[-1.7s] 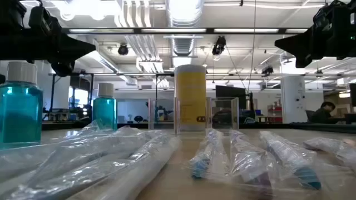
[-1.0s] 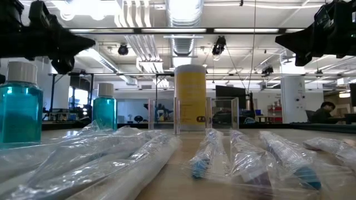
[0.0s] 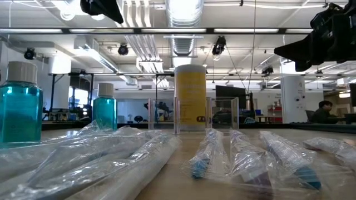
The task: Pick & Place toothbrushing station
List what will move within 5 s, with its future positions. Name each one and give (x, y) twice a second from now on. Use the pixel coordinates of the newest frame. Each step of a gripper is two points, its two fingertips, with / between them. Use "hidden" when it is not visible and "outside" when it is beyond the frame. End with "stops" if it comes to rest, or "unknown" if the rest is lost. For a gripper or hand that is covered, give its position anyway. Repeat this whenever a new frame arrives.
teal mouthwash bottle: (105, 111) (105, 111) (105, 111) (105, 111) (105, 111) (105, 111) (111, 96) (120, 70) (123, 49) (106, 47) (105, 68)
robot's left gripper: (121, 25)/(122, 25) (120, 38)/(122, 30) (113, 65)/(111, 55) (109, 80)/(109, 74) (108, 89)/(109, 86) (109, 94)/(109, 92) (109, 95)/(109, 94) (110, 90)/(109, 89) (119, 25)/(117, 19) (97, 39)/(94, 32) (93, 59)/(90, 52)
robot's right gripper: (274, 51)/(274, 51) (275, 43)/(274, 43) (275, 39)/(275, 40) (275, 38)/(275, 39) (275, 39)/(275, 39) (275, 39)/(275, 39) (275, 39)/(275, 39) (275, 39)/(275, 39) (275, 39)/(275, 39) (275, 39)/(275, 39) (275, 42)/(274, 42)

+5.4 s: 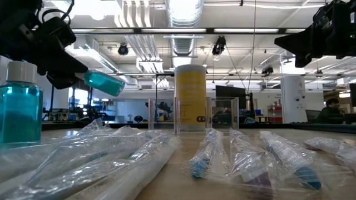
teal mouthwash bottle: (101, 81) (107, 58) (120, 34) (161, 21) (190, 57) (190, 87) (190, 95) (190, 108) (189, 110) (187, 112) (186, 113)
robot's left gripper: (89, 70)/(86, 64) (90, 62)/(87, 55) (112, 18)/(112, 12) (156, 13)/(157, 8) (185, 51)/(185, 48) (185, 75)/(185, 74) (188, 83)/(187, 82) (188, 94)/(187, 93) (184, 102)/(183, 102) (185, 103)/(183, 103) (187, 79)/(187, 76)

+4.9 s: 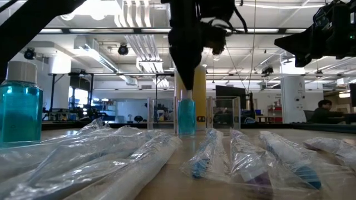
robot's left gripper: (187, 87)/(186, 85) (189, 44)/(188, 38) (147, 33)/(147, 25) (121, 34)/(121, 33) (112, 45)/(112, 45) (108, 50)/(108, 50) (107, 50)/(107, 49) (96, 32)/(95, 31) (91, 38)/(90, 37) (96, 7)/(96, 7) (103, 1)/(103, 1)
robot's right gripper: (275, 42)/(275, 42) (275, 42)/(275, 42) (274, 43)/(274, 43) (274, 43)/(274, 43) (275, 42)/(275, 42) (275, 41)/(275, 42) (275, 42)/(275, 42) (275, 41)/(275, 41) (275, 41)/(275, 41) (275, 43)/(274, 44) (274, 52)/(274, 52)

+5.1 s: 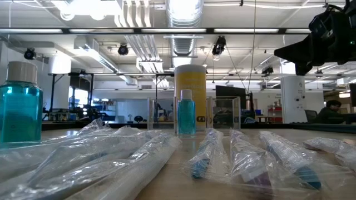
teal mouthwash bottle: (21, 107) (21, 107) (21, 107) (21, 107) (21, 107) (21, 107) (21, 107) (21, 107) (21, 108) (39, 83) (67, 41)
robot's left gripper: outside outside outside (42, 40)/(32, 26) (47, 44)/(33, 21) (44, 59)/(31, 36) (41, 75)/(26, 54) (35, 86)/(18, 69) (32, 83)/(23, 74) (43, 58)/(34, 49) (80, 10)/(74, 2)
robot's right gripper: (275, 53)/(274, 53) (275, 54)/(275, 54) (275, 50)/(275, 50) (276, 48)/(276, 48) (276, 45)/(276, 45) (276, 43)/(276, 43) stops

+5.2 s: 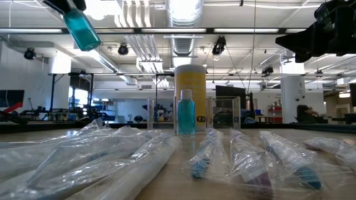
teal mouthwash bottle: (79, 24) (62, 53) (56, 54) (65, 59) (75, 39) (111, 24) (177, 28) (184, 50) (189, 68) (188, 75) (186, 86)
robot's left gripper: (76, 16)/(70, 9) (57, 46)/(51, 40) (52, 50)/(47, 43) (58, 61)/(56, 55) (71, 38)/(70, 32) (112, 12)/(109, 6) (171, 21)/(171, 17) (183, 47)/(184, 43) (184, 57)/(184, 54) (182, 67)/(183, 64) (182, 69)/(183, 68)

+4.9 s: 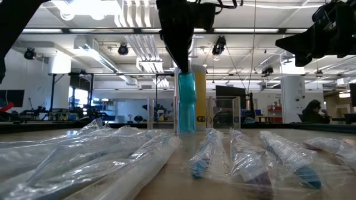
teal mouthwash bottle: (186, 113) (183, 113) (180, 113) (179, 113) (179, 113) (179, 113) (179, 113) (178, 113) (178, 113) (174, 113) (168, 113)
teal mouthwash bottle: (186, 83) (184, 95) (183, 106) (183, 112) (185, 113) (188, 114) (188, 114) (188, 114) (188, 114) (182, 114) (175, 113)
clear acrylic organizer: (194, 116) (191, 116) (188, 116) (186, 116) (186, 116) (186, 116) (186, 116) (186, 116) (186, 116) (181, 116) (175, 116)
robot's left gripper: (182, 71)/(182, 69) (178, 83)/(178, 82) (177, 89)/(177, 88) (176, 91)/(176, 90) (190, 63)/(190, 60) (202, 67)/(202, 67) (195, 84)/(195, 84) (195, 90)/(195, 90) (197, 90)/(197, 90) (195, 93)/(195, 93) (186, 96)/(186, 96)

